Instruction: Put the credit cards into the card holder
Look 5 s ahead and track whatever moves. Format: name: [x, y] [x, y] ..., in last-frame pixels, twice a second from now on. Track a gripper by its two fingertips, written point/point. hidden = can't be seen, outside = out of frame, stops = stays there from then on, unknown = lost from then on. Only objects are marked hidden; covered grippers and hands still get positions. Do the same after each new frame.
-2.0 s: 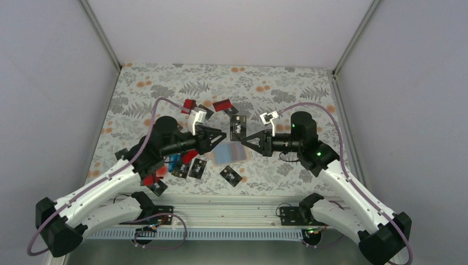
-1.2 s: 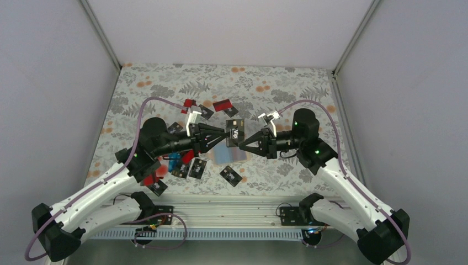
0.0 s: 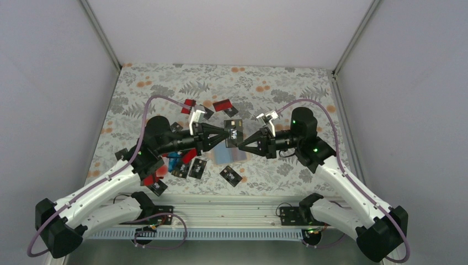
black VIP card: [233, 133] [230, 137] [219, 150] [219, 154] [221, 155] [223, 155] [223, 155] [223, 155] [225, 154] stops
robot's left gripper: [227, 132]/[228, 133] [226, 131]/[226, 131] [216, 149]/[216, 149] [218, 153]/[218, 153] [221, 154]/[221, 154] [221, 154]/[221, 154] [221, 154]/[221, 154] [221, 155]/[221, 155] [223, 152]/[223, 152] stops
robot's right gripper: [239, 147]/[239, 146] [235, 142]/[238, 138] [241, 145]/[250, 145] [245, 148]/[251, 149] [243, 147]/[246, 147] [243, 148]/[246, 148] [243, 149]/[246, 149] stops

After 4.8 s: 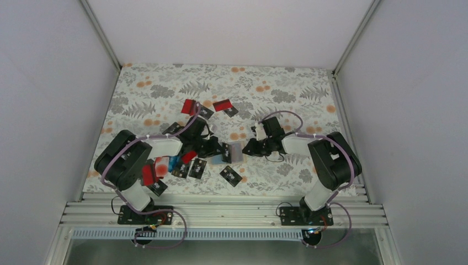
robot's left gripper: [224, 152]/[224, 152] [225, 152]/[225, 152] [224, 150]/[224, 149] [225, 152]/[225, 152] [228, 153]/[228, 153] [231, 154]/[231, 154] [232, 154]/[232, 154] [226, 156]/[231, 154] [219, 152]/[232, 150] [214, 173]/[228, 175] [224, 168]/[237, 172]
robot's right gripper: [243, 152]/[245, 152] [244, 152]/[245, 153] [243, 155]/[244, 155] [243, 155]/[244, 156] [242, 156]/[244, 156] [242, 156]/[243, 156] [242, 156]/[243, 156] [244, 158]/[246, 158] [246, 154]/[251, 155] [241, 180]/[250, 181] [239, 178]/[247, 179]

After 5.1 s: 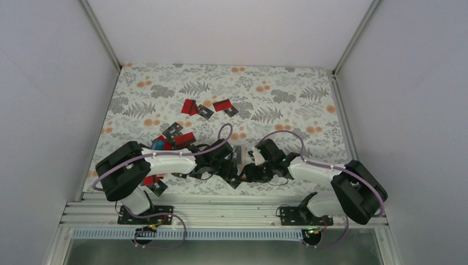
black VIP card: [232, 179] [231, 181] [234, 187] [235, 190] [234, 190] [235, 190] [236, 185] [239, 169] [249, 126] [252, 105] [253, 92]
robot's left gripper: [223, 168]/[237, 172] [227, 169]/[239, 173] [231, 179]/[242, 183] [229, 180]/[240, 185] [230, 181]/[240, 185] [230, 180]/[239, 183] [230, 180]/[238, 183] [227, 162]/[238, 165] [217, 132]/[230, 131] [227, 111]/[236, 110] [242, 101]/[247, 103]
robot's right gripper: [239, 179]/[248, 179] [234, 181]/[241, 181] [241, 189]/[248, 189] [243, 199]/[250, 202] [237, 195]/[242, 199] [239, 192]/[243, 195] [242, 189]/[243, 190] [245, 171]/[245, 171] [254, 133]/[254, 134] [259, 109]/[259, 109] [259, 99]/[259, 99]

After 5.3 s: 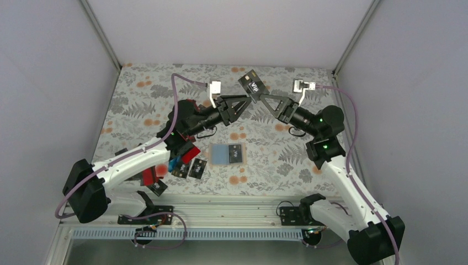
black VIP card: [254, 86] [252, 85] [250, 86] [248, 90] [245, 105] [243, 121] [242, 126] [241, 128] [239, 138] [236, 148] [233, 151]
robot's left gripper: [247, 97]/[250, 99] [246, 96]/[250, 99] [246, 95]/[248, 98] [249, 93]/[249, 93] [239, 106]/[239, 106] [241, 123]/[241, 123] [240, 128]/[240, 128] [239, 129]/[239, 129] [223, 135]/[229, 138] [210, 148]/[216, 149] [208, 153]/[211, 153]
robot's right gripper: [261, 96]/[261, 96] [259, 96]/[259, 96] [259, 95]/[259, 95] [257, 100]/[257, 100] [251, 118]/[254, 112] [244, 130]/[244, 126] [243, 126]/[243, 123] [243, 126]/[243, 125] [240, 135]/[240, 135] [238, 148]/[238, 148] [232, 150]/[233, 150]

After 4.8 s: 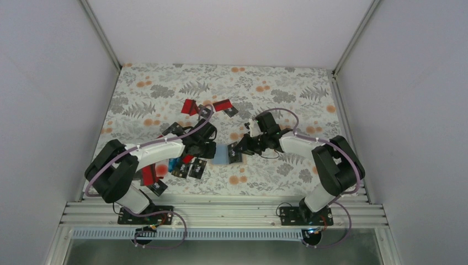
black VIP card: [234, 150] [231, 152] [229, 153] [226, 152] [224, 151] [222, 151] [222, 152] [223, 153] [225, 153] stops
robot's left gripper: [209, 151]/[213, 152] [206, 156]/[208, 156] [207, 157]/[207, 157] [208, 156]/[208, 156] [209, 156]/[209, 156] [209, 156]/[210, 156] [209, 156]/[209, 156] [205, 155]/[208, 155] [200, 154]/[206, 154] [195, 149]/[206, 150] [202, 150]/[210, 150]
robot's right gripper: [234, 150]/[235, 150] [231, 152]/[231, 152] [229, 151]/[229, 151] [226, 149]/[227, 150] [225, 148]/[225, 148] [222, 149]/[222, 149] [222, 149]/[222, 149] [221, 150]/[224, 152] [219, 150]/[228, 152] [217, 149]/[229, 152] [218, 149]/[233, 152]

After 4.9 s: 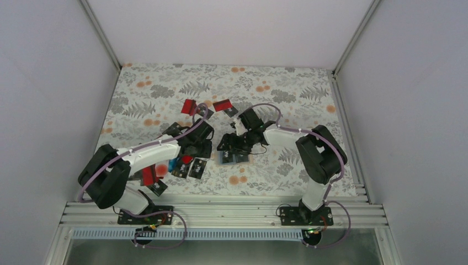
robot's left gripper: [201, 150]/[210, 151] [204, 152]/[210, 152] [208, 154]/[209, 154] [207, 155]/[208, 155] [208, 155]/[208, 156] [208, 156]/[209, 156] [210, 155]/[210, 155] [210, 155]/[210, 155] [210, 155]/[211, 155] [211, 154]/[211, 154] [213, 153]/[214, 153]
robot's right gripper: [218, 149]/[232, 152] [228, 141]/[244, 143] [244, 150]/[260, 153] [240, 148]/[253, 152] [240, 146]/[251, 150] [238, 145]/[248, 148] [227, 149]/[237, 152] [220, 152]/[228, 154] [231, 147]/[232, 148] [236, 152]/[237, 152] [233, 153]/[234, 154]

